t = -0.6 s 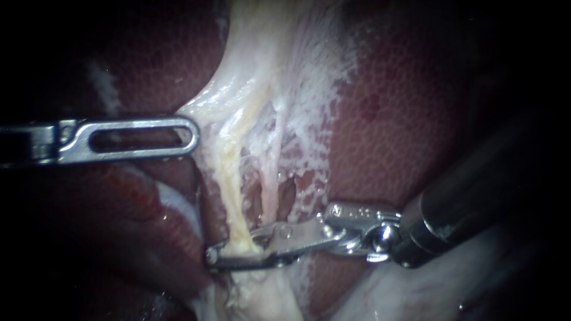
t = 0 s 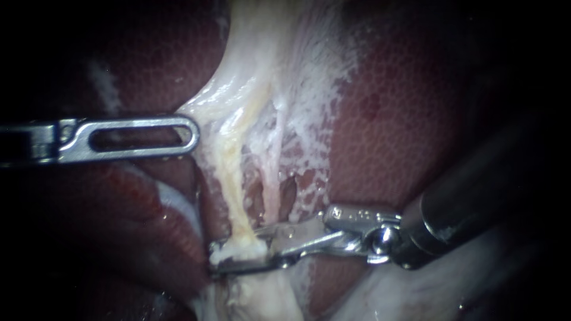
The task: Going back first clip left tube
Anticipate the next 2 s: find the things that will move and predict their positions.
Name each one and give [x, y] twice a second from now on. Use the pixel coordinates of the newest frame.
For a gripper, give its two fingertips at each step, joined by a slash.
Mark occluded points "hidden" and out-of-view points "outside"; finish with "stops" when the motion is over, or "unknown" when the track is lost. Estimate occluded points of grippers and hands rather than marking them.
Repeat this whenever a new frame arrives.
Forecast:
right gripper: [212, 243]/[212, 269] [217, 235]/[222, 287] [223, 226]/[230, 281] [279, 190]/[287, 251] [328, 162]/[337, 227]

